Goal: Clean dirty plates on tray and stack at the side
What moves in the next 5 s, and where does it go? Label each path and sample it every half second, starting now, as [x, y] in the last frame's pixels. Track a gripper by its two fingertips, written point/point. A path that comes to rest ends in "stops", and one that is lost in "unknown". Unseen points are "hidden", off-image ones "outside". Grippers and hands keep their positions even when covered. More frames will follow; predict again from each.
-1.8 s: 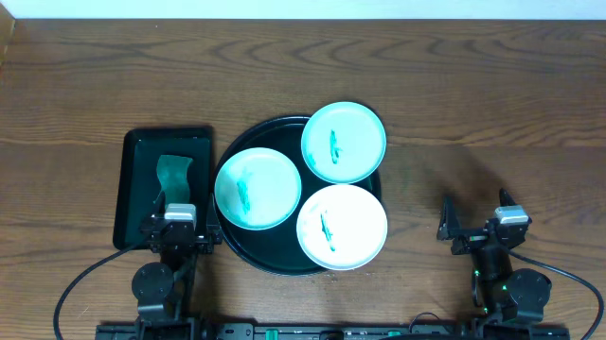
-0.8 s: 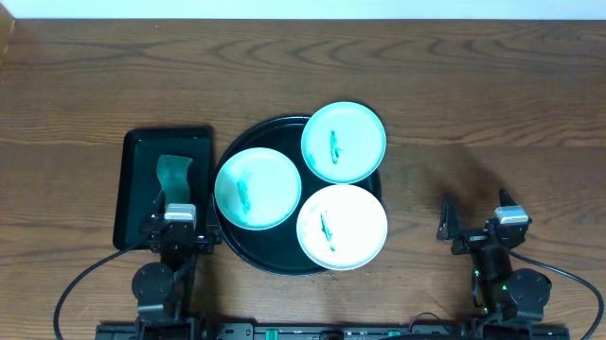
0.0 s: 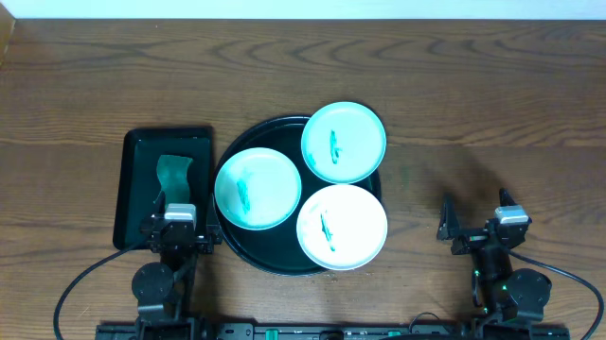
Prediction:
robot's left gripper: [170, 189]/[214, 195] [170, 189]/[213, 195] [170, 189]/[214, 195] [179, 189]/[222, 197] [177, 162]/[221, 172] [182, 148]/[223, 156] [193, 148]/[232, 157] [147, 164]/[189, 156] [141, 174]/[182, 163] [135, 177]/[177, 164] [135, 177]/[177, 164]
robot's right gripper: [446, 194]/[498, 190] [446, 194]/[498, 190] [447, 193]/[500, 188] [444, 192]/[497, 185] [445, 166]/[498, 157] [433, 146]/[479, 137] [416, 143]/[452, 137] [349, 132]/[377, 128] [297, 157]/[313, 155] [292, 180]/[302, 179] [297, 179]/[297, 179]

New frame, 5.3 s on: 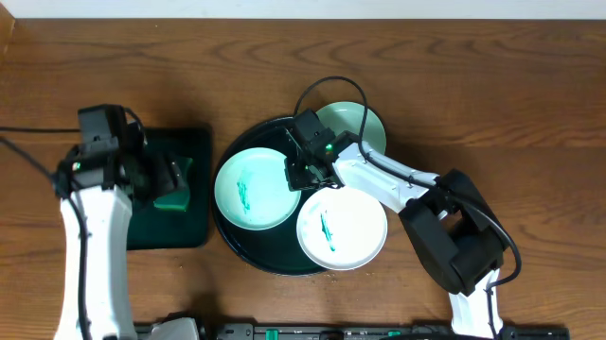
green sponge: [173, 182] [173, 182] [174, 183] [172, 183] [165, 176] [164, 175] [183, 177] [214, 181] [246, 185] [253, 188] [233, 191]
robot's left gripper: [139, 177]/[178, 165] [148, 179]/[180, 171] [166, 179]/[183, 176] [172, 177]/[174, 177] [162, 161]/[165, 160] [163, 161]/[165, 161] [166, 162]/[169, 161] [228, 164]/[231, 164] [247, 184]/[249, 183] [268, 184]/[270, 184] [225, 193]/[241, 188]

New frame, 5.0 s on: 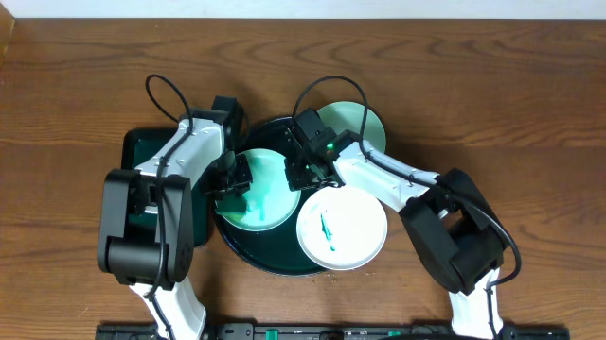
green sponge: [233, 191] [234, 192] [232, 193] [233, 193] [235, 195] [243, 192] [254, 188] [259, 189] [264, 189] [263, 191] [250, 192]
robot's left gripper: [225, 193]/[241, 188] [231, 193]/[252, 189] [224, 188]/[248, 186] [229, 189]/[245, 189] [238, 189]/[240, 189] [250, 179]/[252, 179] [258, 184]/[260, 183] [268, 178]/[270, 178] [263, 187]/[265, 187] [251, 183]/[253, 182] [262, 195]/[264, 195]

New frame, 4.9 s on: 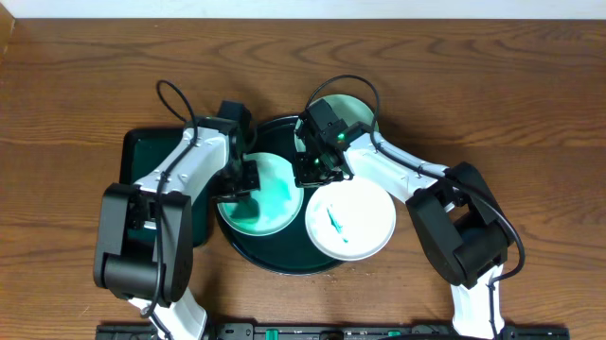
green sponge: [243, 195] [276, 181] [234, 195] [263, 180] [246, 170] [192, 149] stops
mint green plate: [260, 194] [259, 190] [259, 193] [259, 195] [260, 186] [259, 188] [272, 172] [279, 151] [287, 129] [288, 151] [364, 124]
robot's left gripper: [247, 195]/[249, 195] [275, 174]/[277, 174] [226, 199]/[228, 198] [269, 175]/[271, 176] [247, 164]/[249, 163] [187, 135]/[189, 134] stops
robot's right gripper: [299, 180]/[299, 180] [300, 180]/[300, 180] [298, 180]/[298, 180] [299, 180]/[299, 180] [300, 180]/[300, 180] [300, 177]/[300, 177] [308, 142]/[308, 142] [301, 128]/[301, 128] [303, 122]/[303, 122] [308, 139]/[308, 139] [397, 106]/[397, 106]

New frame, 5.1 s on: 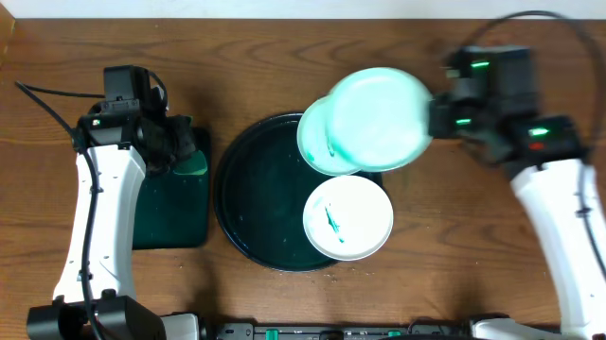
mint green plate: [380, 119] [450, 133] [438, 166] [423, 160] stops
white plate: [347, 218] [347, 218] [347, 218] [347, 218] [347, 218] [345, 219] [334, 225] [292, 209] [279, 208] stops
robot's right gripper: [431, 107]/[431, 107] [505, 148]/[505, 148] [476, 181]/[476, 181] [453, 180]/[470, 189] [409, 208]/[423, 210] [383, 216]/[391, 215] [373, 215]/[373, 215] [328, 193]/[328, 193] [305, 196]/[325, 195] [311, 190]/[322, 187] [315, 190]/[318, 189]

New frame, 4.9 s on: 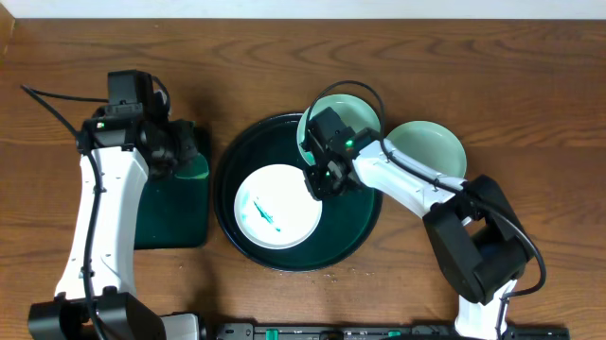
green sponge: [191, 153] [216, 160] [216, 156] [230, 176] [255, 200] [273, 201] [250, 194] [258, 204] [254, 202] [262, 202] [291, 201]
robot's left gripper: [188, 144]/[191, 143] [215, 151]/[217, 150] [215, 147]/[218, 146] [234, 168]/[236, 168] [246, 193]/[249, 192] [278, 194]/[280, 193] [244, 189]/[246, 188] [271, 197]/[273, 197] [270, 196]/[272, 196] [253, 197]/[256, 197] [293, 195]/[295, 196]

